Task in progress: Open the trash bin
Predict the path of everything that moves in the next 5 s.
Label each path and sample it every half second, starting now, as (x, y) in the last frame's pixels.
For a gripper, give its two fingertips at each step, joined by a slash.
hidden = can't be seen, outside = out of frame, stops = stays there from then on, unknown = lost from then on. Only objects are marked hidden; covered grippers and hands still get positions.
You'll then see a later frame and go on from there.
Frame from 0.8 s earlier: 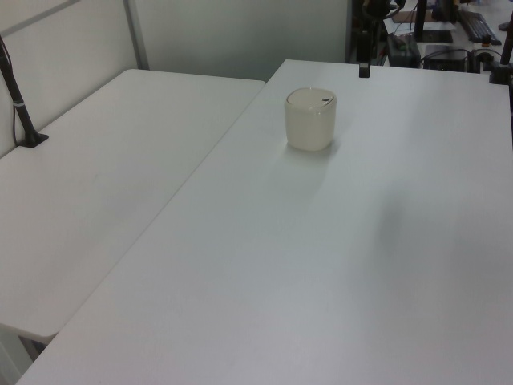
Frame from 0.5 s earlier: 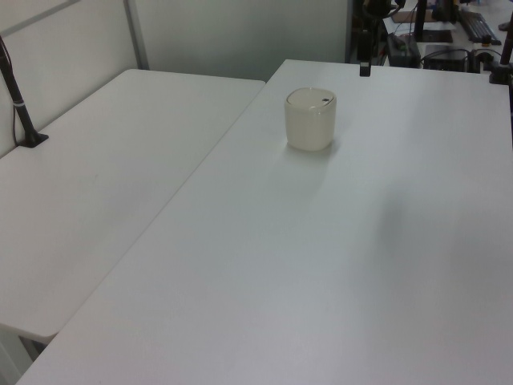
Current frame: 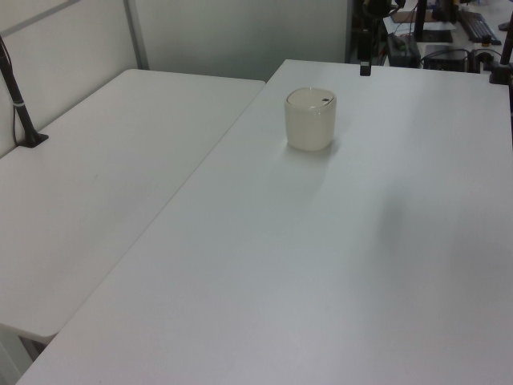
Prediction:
gripper: (372, 57)/(364, 75) (369, 67)/(366, 74) (366, 69)/(366, 69) (351, 70)/(351, 70) (329, 93)/(329, 93) (327, 89)/(327, 89) (317, 94)/(317, 94) (317, 99)/(317, 99) (317, 98)/(317, 99) (316, 95)/(316, 95) (321, 77)/(321, 78)

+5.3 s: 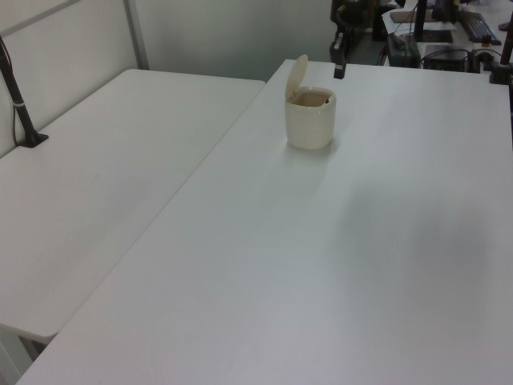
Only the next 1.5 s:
gripper: (338, 77)/(338, 77) (364, 72)/(364, 74) (369, 60)/(362, 75) unknown

